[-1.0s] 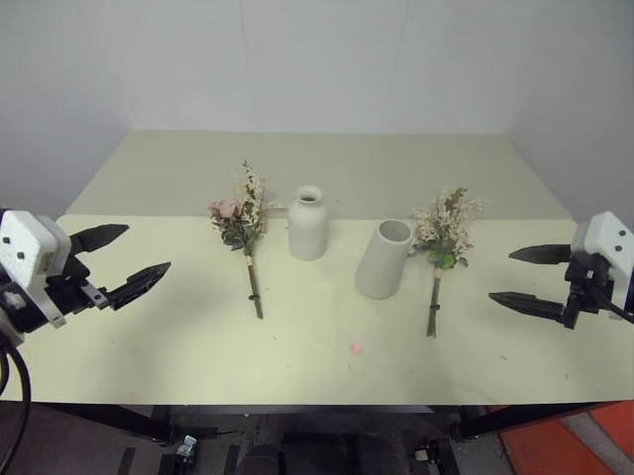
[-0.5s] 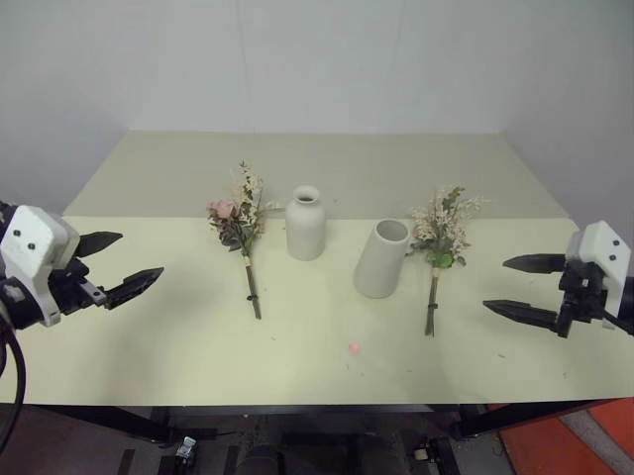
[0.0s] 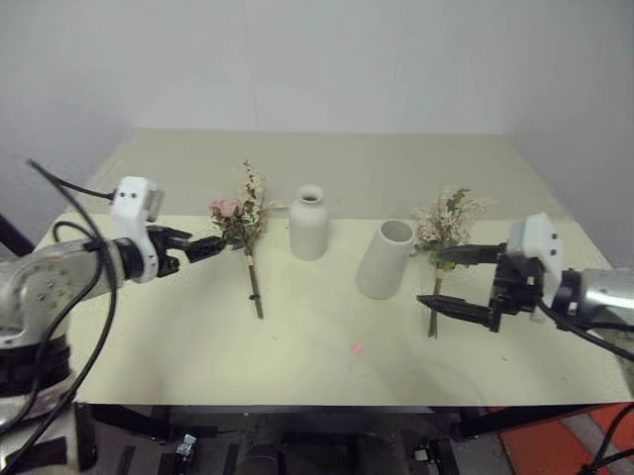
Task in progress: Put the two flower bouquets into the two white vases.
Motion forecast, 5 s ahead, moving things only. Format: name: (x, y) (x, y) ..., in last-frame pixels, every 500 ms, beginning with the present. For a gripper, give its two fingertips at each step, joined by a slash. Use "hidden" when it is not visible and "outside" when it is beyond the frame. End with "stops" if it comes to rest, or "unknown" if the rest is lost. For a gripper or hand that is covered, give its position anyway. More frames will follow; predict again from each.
bouquet with pink roses and cream sprigs: (245, 226) (245, 226) (248, 225) (247, 184) (239, 119) (233, 57) (256, 65) (282, 71) (317, 89) (329, 114) (315, 120)
left gripper: (192, 236)/(227, 241) (241, 243)/(260, 248) (255, 248)/(266, 250) (257, 207)/(263, 208) (255, 137)/(261, 137) (255, 72)/(260, 71) (276, 87)/(282, 86) (299, 101)/(304, 100) (316, 120)/(330, 122) (287, 134)/(328, 151) (236, 181)/(266, 221)
right gripper: (437, 254)/(416, 298) (415, 262)/(398, 307) (416, 266)/(399, 309) (421, 265)/(403, 308) (425, 262)/(406, 307) (430, 260)/(409, 307) (436, 260)/(414, 306) (442, 260)/(417, 305) (443, 261)/(417, 305) (446, 256)/(419, 297) (446, 234)/(417, 261)

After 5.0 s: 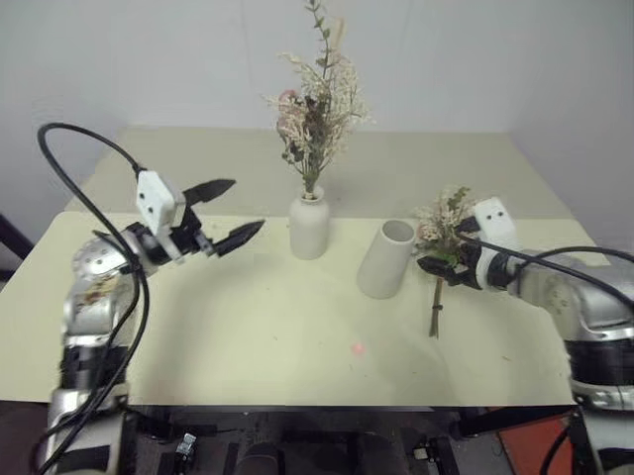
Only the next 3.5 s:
bouquet with pink roses and cream sprigs: (315, 120) (308, 119) (307, 119) (302, 118) (300, 118) (300, 118) (304, 118) (307, 119)
bouquet with pink roses and cream sprigs: (444, 245) (448, 243) (454, 216) (521, 90) (493, 73) (455, 104) (421, 142) (404, 152)
left gripper: (236, 181)/(266, 221) (229, 224)/(254, 274) (229, 229)/(253, 277) (227, 226)/(249, 270) (226, 226)/(249, 269) (226, 226)/(250, 268) (227, 222)/(251, 265) (229, 218)/(253, 261)
right gripper: (446, 234)/(417, 261) (444, 261)/(438, 266) (459, 237)/(454, 243) (493, 119)/(488, 119) (457, 122)/(452, 121) (427, 162)/(413, 163) (438, 205)/(410, 215) (469, 220)/(442, 238)

